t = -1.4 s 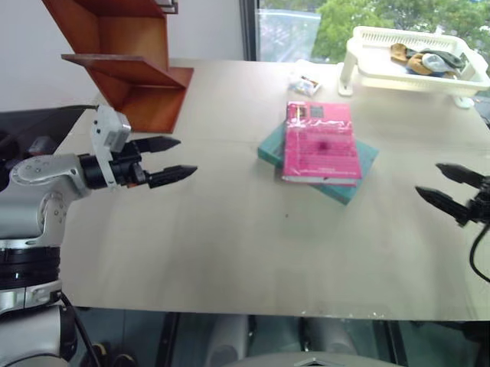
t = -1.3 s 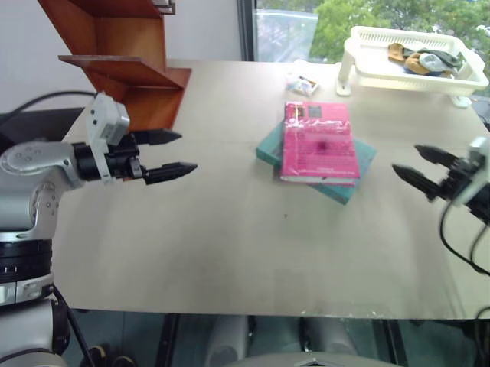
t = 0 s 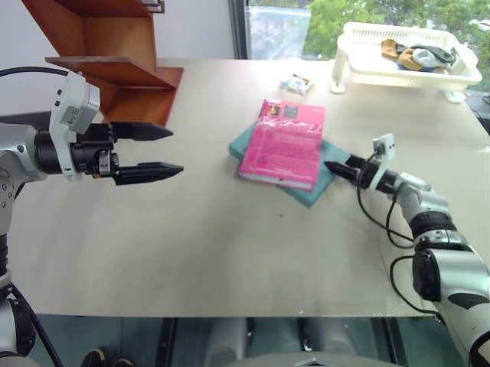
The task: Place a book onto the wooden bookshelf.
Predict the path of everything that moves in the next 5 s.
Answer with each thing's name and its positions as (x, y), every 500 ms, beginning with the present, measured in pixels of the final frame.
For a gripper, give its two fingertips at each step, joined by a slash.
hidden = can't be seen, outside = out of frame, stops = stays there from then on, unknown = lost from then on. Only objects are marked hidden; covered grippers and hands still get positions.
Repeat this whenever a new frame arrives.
pink hardcover book: (284, 143) (268, 148) (259, 153) (252, 157) (245, 161) (231, 164) (214, 168) (218, 167) (220, 166) (222, 168) (229, 175)
teal hardcover book: (289, 161) (275, 166) (264, 170) (255, 174) (246, 178) (246, 178) (246, 178) (248, 177) (250, 176) stops
left gripper: (173, 134)/(184, 168) (171, 135)/(182, 168) (169, 138)/(180, 171) (166, 142)/(178, 175) (163, 146)/(176, 178) (165, 143)/(178, 176) (161, 153)/(175, 185) (167, 135)/(181, 159) (167, 149)/(179, 154) (176, 174)/(182, 167) (178, 191)/(182, 184)
right gripper: (339, 155)/(324, 163) (326, 168)/(312, 186) (317, 168)/(305, 186) (310, 167)/(300, 185) (303, 165)/(295, 184) (287, 141)/(269, 151) (269, 140)/(252, 159) (311, 125)/(300, 149) (361, 162)/(354, 193) (403, 182)/(398, 219) (399, 178)/(395, 214)

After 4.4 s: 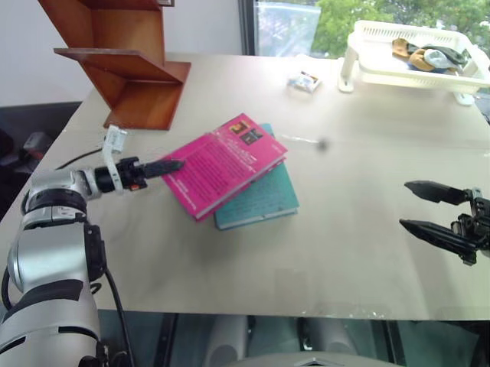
pink hardcover book: (222, 165) (224, 177) (251, 164) (253, 172) (256, 183) (254, 187) (260, 187) (260, 182) (255, 152) (215, 83) (175, 13)
teal hardcover book: (251, 175) (251, 175) (259, 174) stops
left gripper: (178, 170)/(185, 163) (170, 192)/(174, 185) (208, 188)/(213, 177) (208, 217)/(213, 208) (206, 252)/(210, 244) (211, 217)/(215, 207) (220, 196)/(226, 182) (218, 193)/(221, 188) (216, 167)/(219, 163) (180, 93)/(181, 98) (144, 18)/(142, 34)
right gripper: (404, 183)/(399, 221) (399, 178)/(395, 213) (398, 180)/(395, 216) (398, 180)/(394, 215) (397, 180)/(392, 215) (395, 178)/(389, 212) (393, 178)/(387, 213) (394, 178)/(388, 212) (397, 174)/(391, 208) outside outside

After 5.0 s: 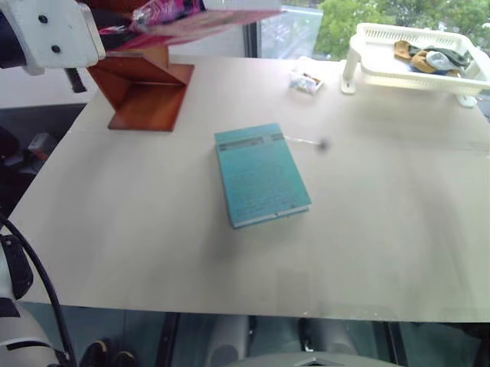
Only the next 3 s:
pink hardcover book: (175, 13) (140, 22) (120, 33) (119, 40) (124, 47) (129, 47) (128, 52)
left gripper: (144, 18)/(142, 34) (121, 17)/(119, 36) (103, 25)/(101, 44) (98, 27)/(97, 51) (96, 20)/(94, 61) (86, 15)/(84, 58) (155, 148)/(170, 173)

